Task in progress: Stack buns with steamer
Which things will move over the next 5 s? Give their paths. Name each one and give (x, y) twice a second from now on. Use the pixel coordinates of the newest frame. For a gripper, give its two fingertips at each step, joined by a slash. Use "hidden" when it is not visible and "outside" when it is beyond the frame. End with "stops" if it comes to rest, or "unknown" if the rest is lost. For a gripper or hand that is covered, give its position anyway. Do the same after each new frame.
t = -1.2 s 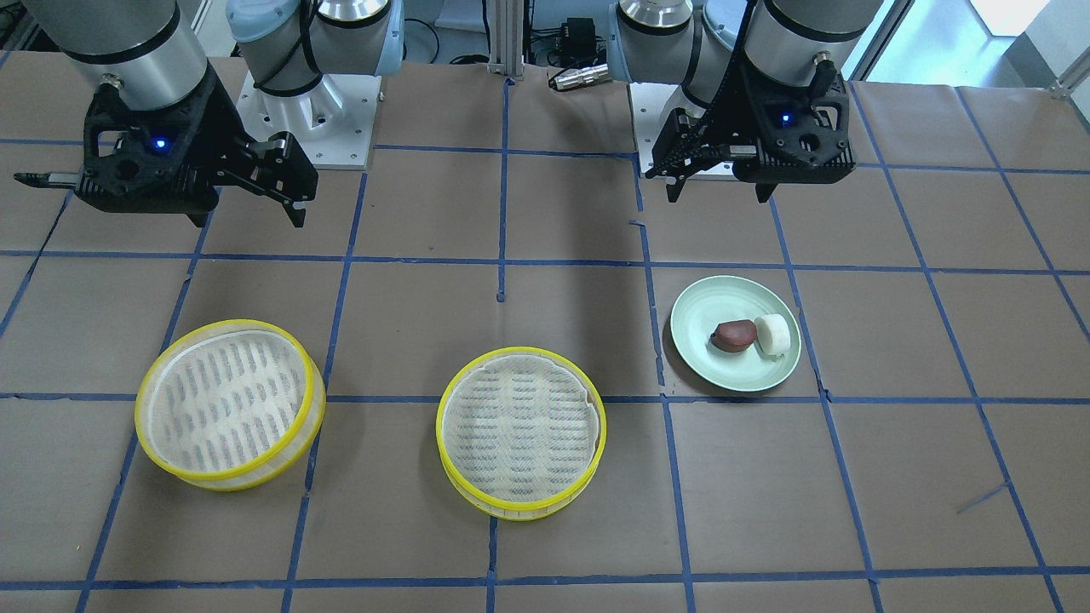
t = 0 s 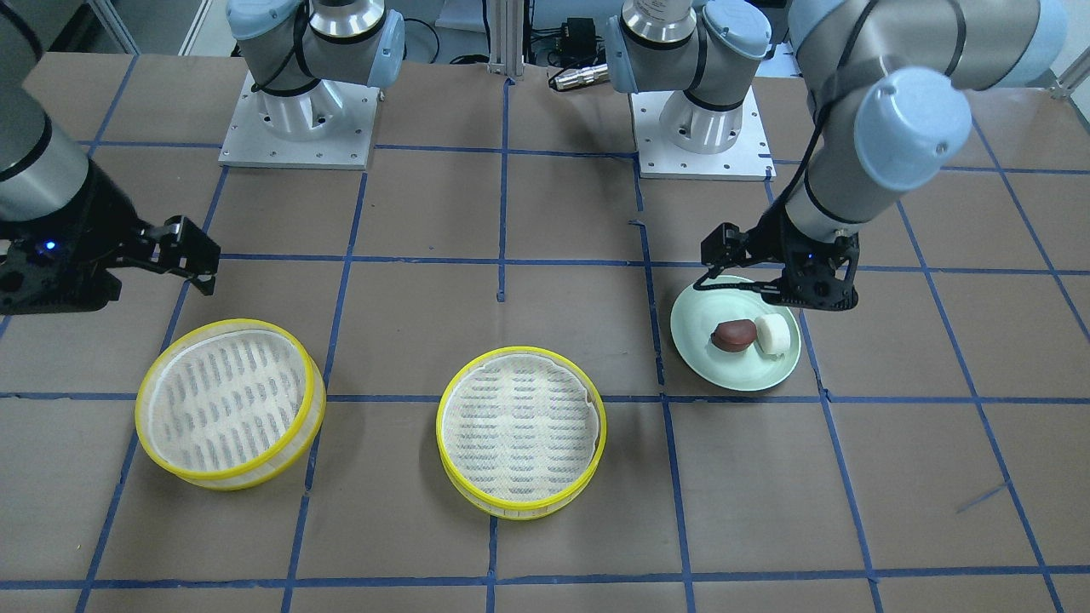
yellow-rimmed steamer tray: (230, 404) (230, 404) (230, 404) (230, 404) (230, 404) (219, 404) (200, 404) (197, 403) (218, 402) (282, 404) (396, 409)
white bun: (773, 334) (773, 334) (773, 334) (773, 334) (773, 334) (734, 343) (668, 360) (610, 381) (564, 409) (540, 424) (540, 424)
robot's left gripper: (780, 277)/(713, 271) (791, 324)/(733, 311) (803, 330)/(750, 318) (785, 327)/(765, 323) (777, 326)/(777, 326) (792, 322)/(791, 321) (733, 336)/(732, 336) (595, 377)/(594, 377) (564, 381)/(540, 380) (663, 361)/(603, 356) (741, 319)/(687, 314)
robot's right gripper: (212, 288)/(125, 292) (151, 357)/(72, 364) (149, 380)/(76, 386) (156, 380)/(88, 384) (168, 387)/(107, 390) (153, 393)/(134, 393) (126, 398)/(120, 398) (111, 397)/(105, 397) (141, 389)/(134, 388) (175, 386)/(168, 385) (311, 378)/(305, 376)

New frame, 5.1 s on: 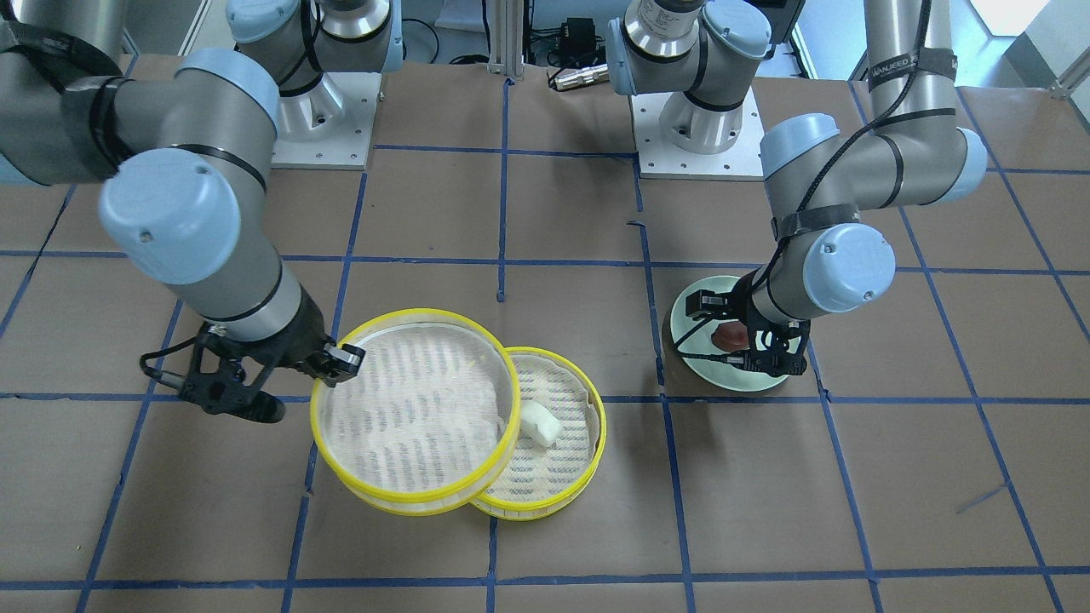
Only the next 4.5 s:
yellow-rimmed steamer tray: (416, 410) (460, 412) (505, 413) (516, 414) stops
brown bun: (734, 335) (738, 339) (742, 342) (708, 345) (665, 349) (622, 353) (590, 361) (562, 368) stops
robot's left gripper: (750, 318)/(696, 314) (760, 328)/(718, 325) (750, 331)/(737, 330) (713, 323)/(706, 323) (668, 323)/(664, 324) (614, 336)/(611, 337) (569, 344)/(562, 346) (605, 336)/(563, 348) (701, 322)/(639, 330) (752, 257)/(670, 260)
robot's right gripper: (337, 377)/(330, 376) (421, 380)/(415, 378) (436, 382)/(431, 380) (441, 380)/(436, 378) (444, 379)/(438, 377) (451, 381)/(425, 372) (385, 351)/(315, 334) (312, 251)/(227, 241) (278, 223)/(185, 217) (276, 236)/(183, 232)

